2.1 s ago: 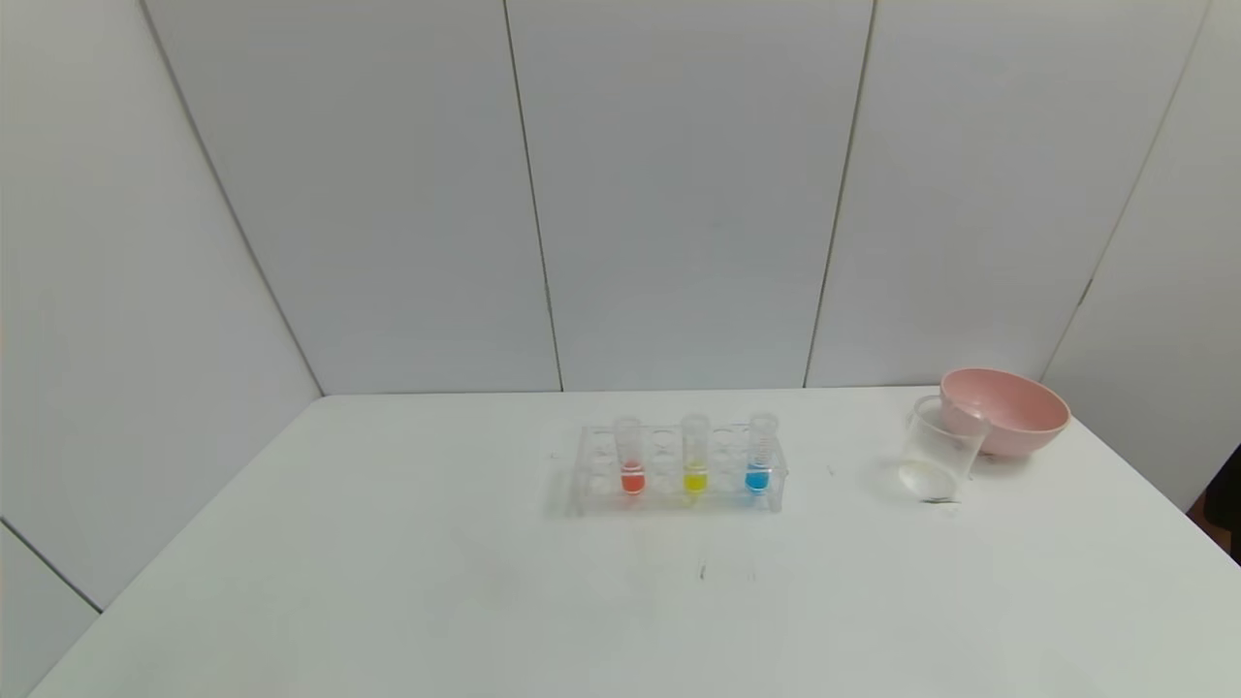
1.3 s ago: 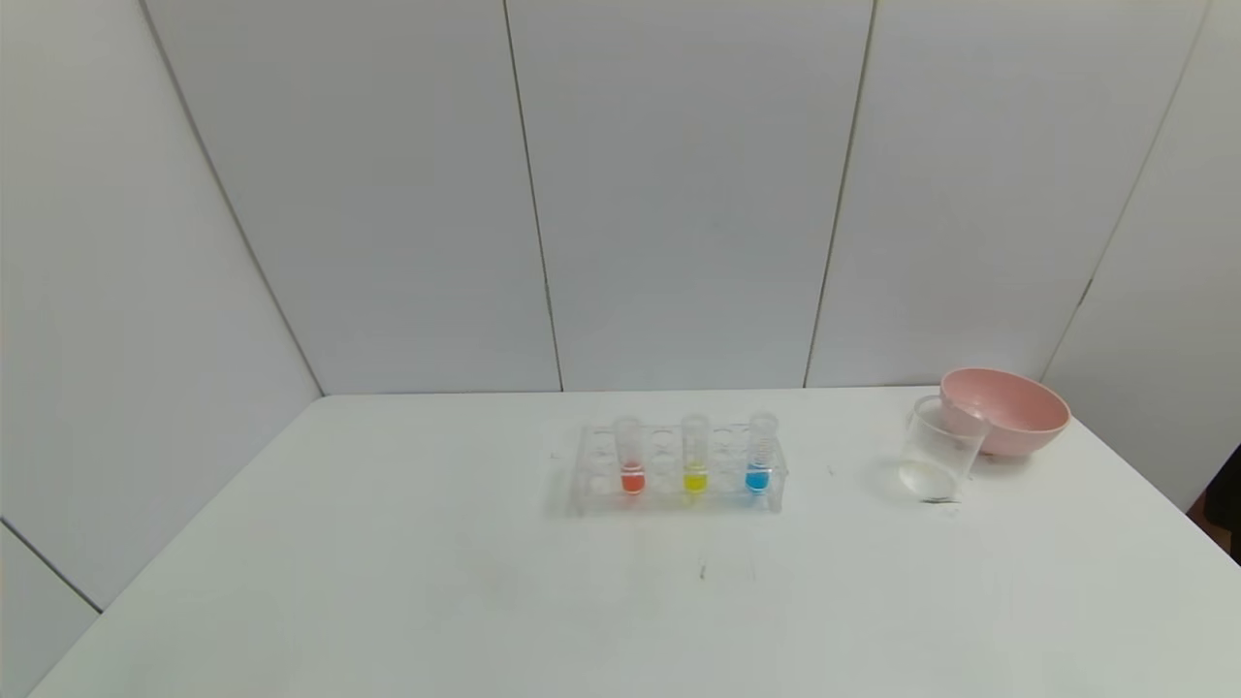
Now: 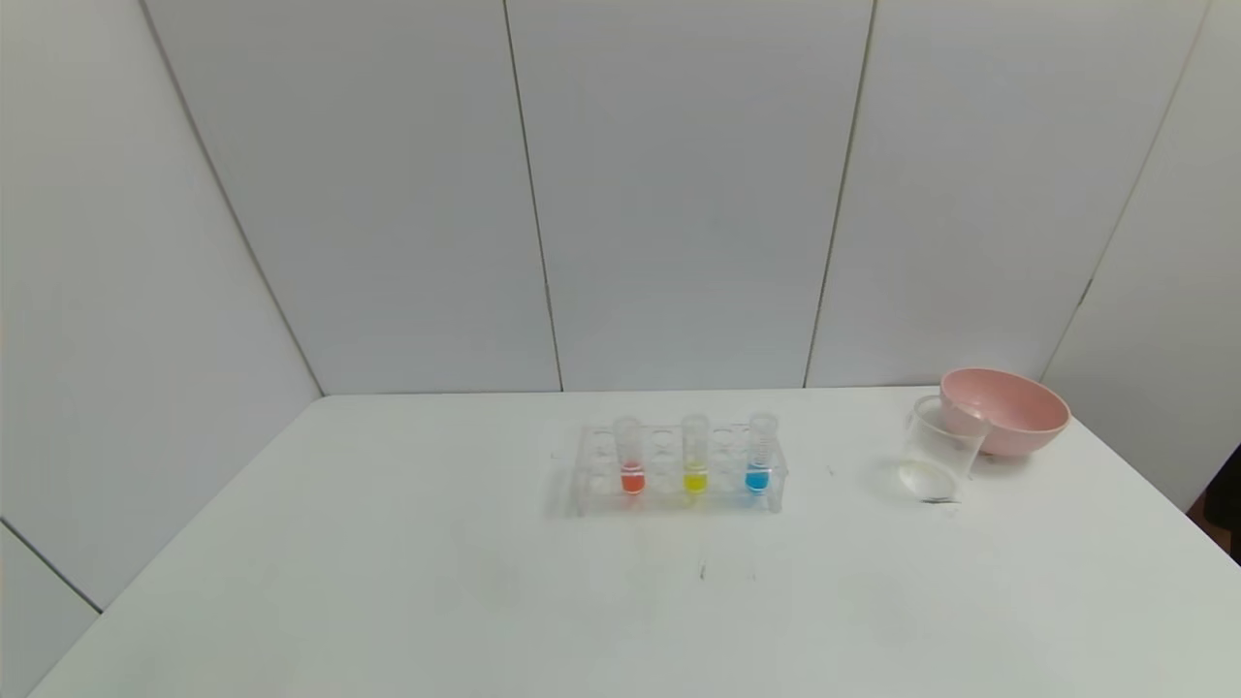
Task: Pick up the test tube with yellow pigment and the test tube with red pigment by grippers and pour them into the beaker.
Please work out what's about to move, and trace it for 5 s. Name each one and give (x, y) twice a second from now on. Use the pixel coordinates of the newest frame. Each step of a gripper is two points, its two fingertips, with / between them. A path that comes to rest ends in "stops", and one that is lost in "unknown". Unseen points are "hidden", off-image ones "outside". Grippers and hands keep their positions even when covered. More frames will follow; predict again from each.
robot's right gripper: outside outside (1159, 452)/outside (909, 468)/(1032, 442) (697, 496)/(826, 471) (594, 505)/(706, 484) (569, 481)/(665, 465) (580, 442)/(662, 429) (582, 446)/(659, 434) (586, 441)/(664, 430) (595, 441)/(673, 430)

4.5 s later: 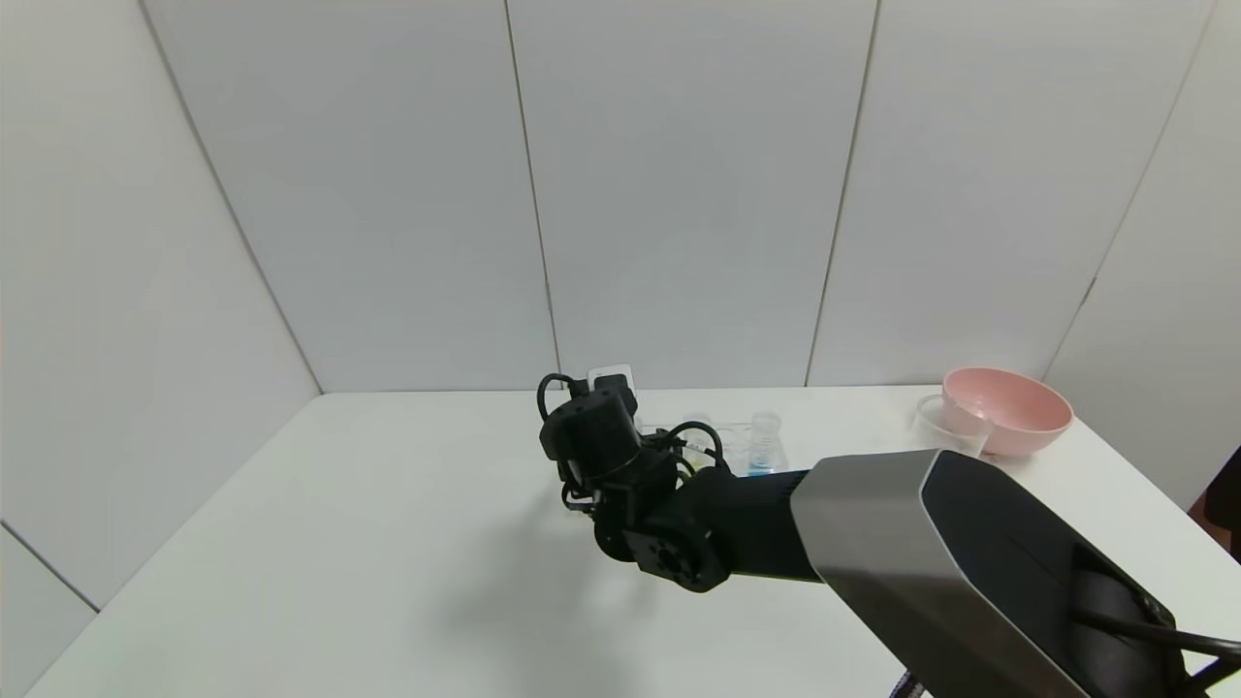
test tube with red pigment: hidden hidden hidden hidden hidden hidden hidden (741, 516) (874, 488) (1002, 457) (1056, 434)
robot's right gripper: (586, 441)/(664, 429) (597, 441)/(675, 430) (612, 435)/(669, 427) (622, 428)/(644, 425) (622, 423)/(644, 420) (625, 390)/(650, 386) (626, 433)/(653, 425) (697, 489)/(720, 471) (860, 462)/(876, 446) (993, 439)/(1005, 423) (1047, 425)/(1057, 410)

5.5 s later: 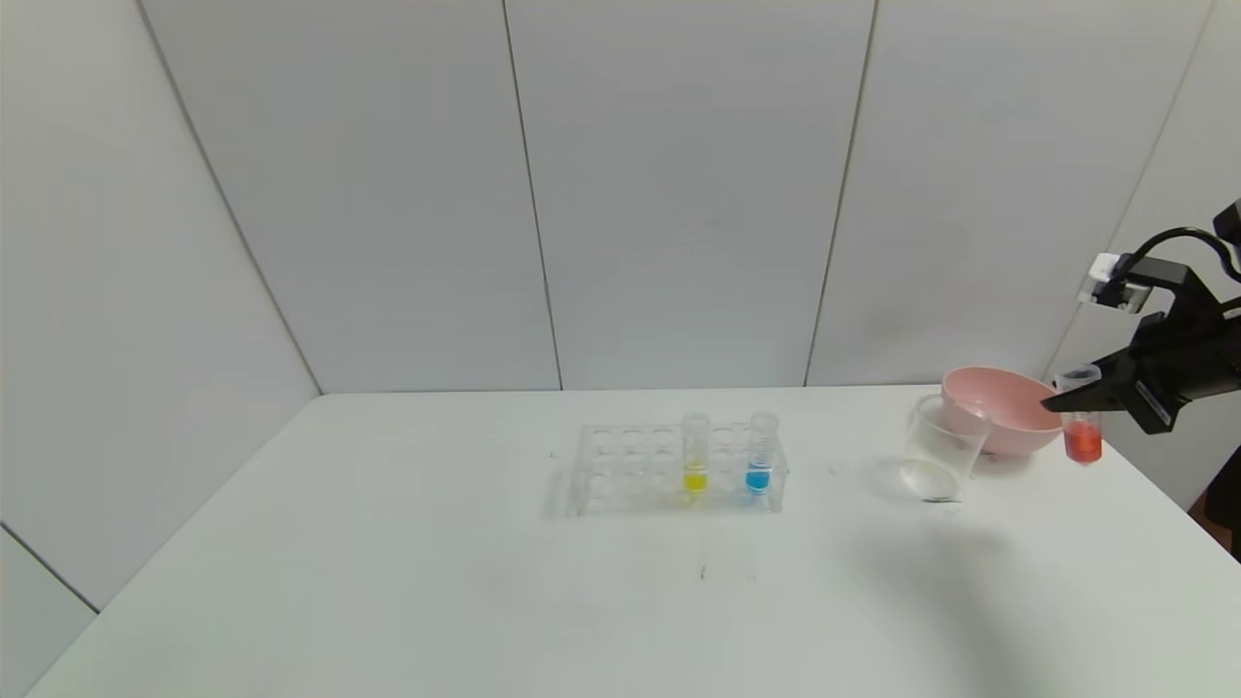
test tube with red pigment: (1080, 415) (1060, 398) (1044, 387) (1041, 392) (1043, 396) (1046, 402) (1040, 403) (1034, 403) (1027, 403) (1029, 397) (1037, 392)
robot's right gripper: (1048, 404)/(1057, 388) (1021, 394)/(1029, 378) (1005, 384)/(1014, 368) (1009, 393)/(1017, 375) (1010, 399)/(1016, 380) (1011, 409)/(1016, 388) (1013, 412)/(1018, 391) (1004, 410)/(1008, 389) (1003, 410)/(1006, 388) (1010, 401)/(1011, 379) (1022, 398)/(1022, 375)

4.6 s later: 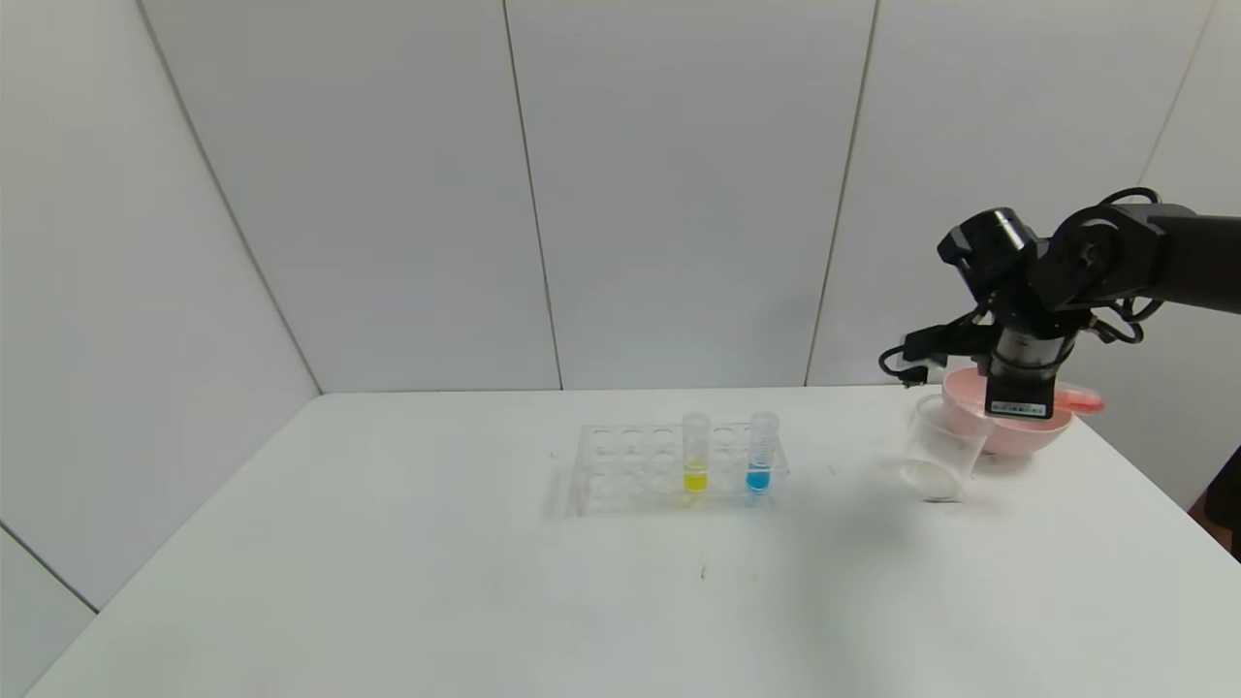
test tube with red pigment: (1030, 397) (1039, 391) (1041, 384) (1040, 377) (1040, 370) (1043, 366) (1026, 371) (1003, 370) (1039, 337) (1083, 276) (1074, 309)
robot's right gripper: (1012, 401)/(1013, 379) (1027, 396)/(1026, 373) (1022, 396)/(1020, 372) (1026, 389)/(1023, 365) (1033, 380)/(1027, 356) (1033, 379)/(1027, 355) (1022, 382)/(1018, 358) (977, 376)/(983, 356) (1014, 312)/(1027, 303) (1074, 245)/(1089, 240) (1070, 286)/(1090, 282)

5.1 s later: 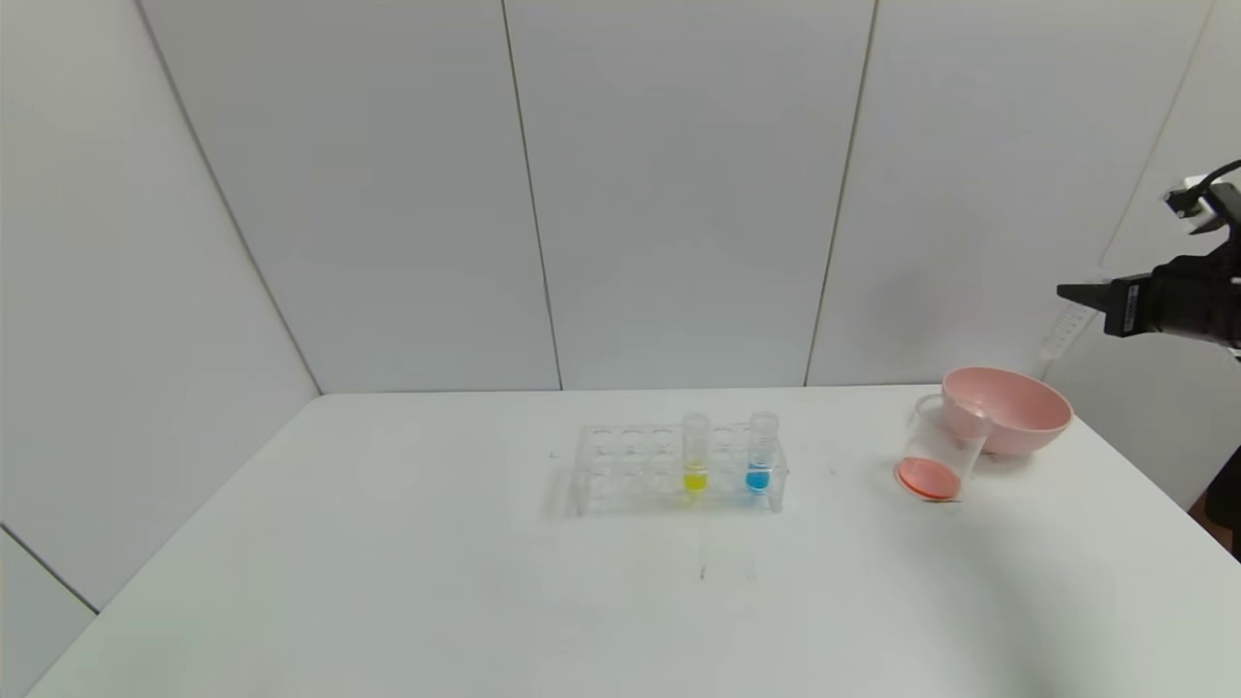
test tube with red pigment: (1072, 314) (1046, 357) (1023, 391) (1014, 401) (1011, 409) (1008, 417) (1008, 417) hidden (1008, 417) hidden (1008, 417)
robot's right gripper: (1065, 292)/(1085, 289) (1030, 346)/(1048, 344) (1024, 356)/(1042, 353) (1013, 357)/(1052, 352) (1009, 348)/(1065, 340) (1020, 317)/(1093, 309) (973, 326)/(1064, 318) (914, 392)/(1020, 382) (843, 455)/(950, 439) (756, 478)/(860, 464) (694, 467)/(790, 458)

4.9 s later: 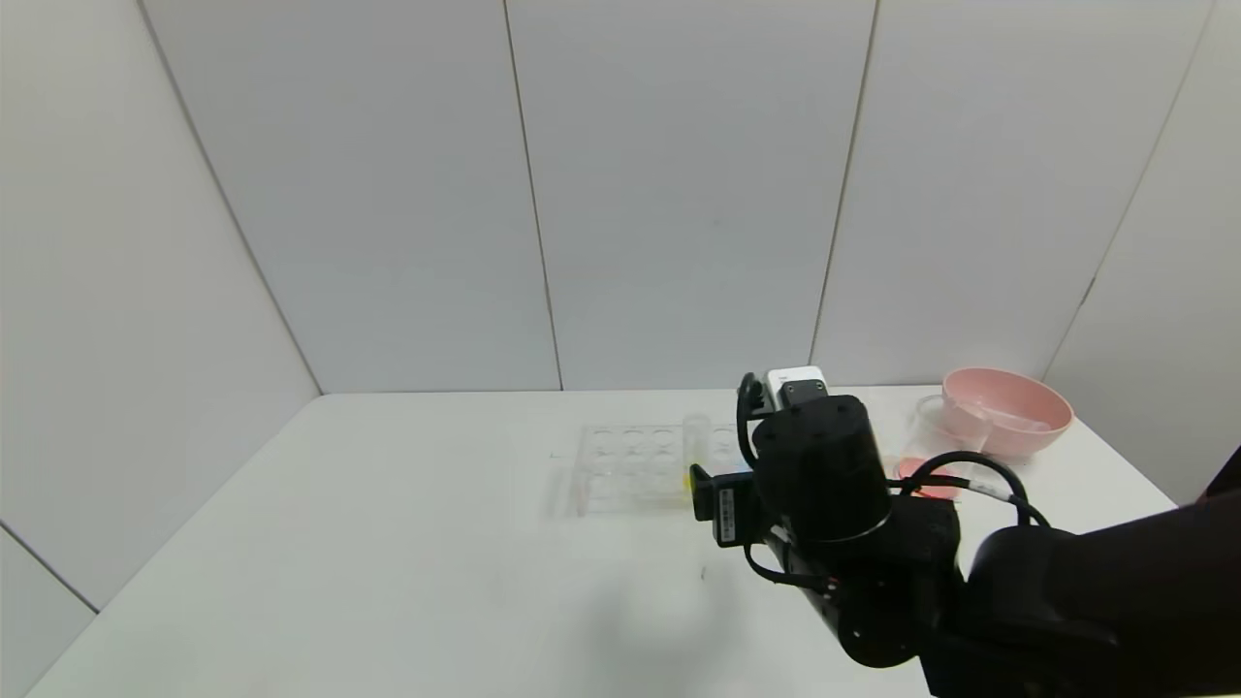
test tube with yellow pigment: (694, 456) hidden hidden hidden hidden hidden hidden hidden hidden (721, 427) (789, 440)
robot's right gripper: (701, 468)/(798, 459) (660, 461)/(748, 453) (653, 442)/(736, 437) (658, 430)/(736, 428) (657, 428)/(734, 426) (656, 427)/(734, 424) (679, 427)/(713, 425) (686, 427)/(711, 426) (685, 404)/(711, 403) (690, 382)/(718, 379) (732, 425)/(759, 416)

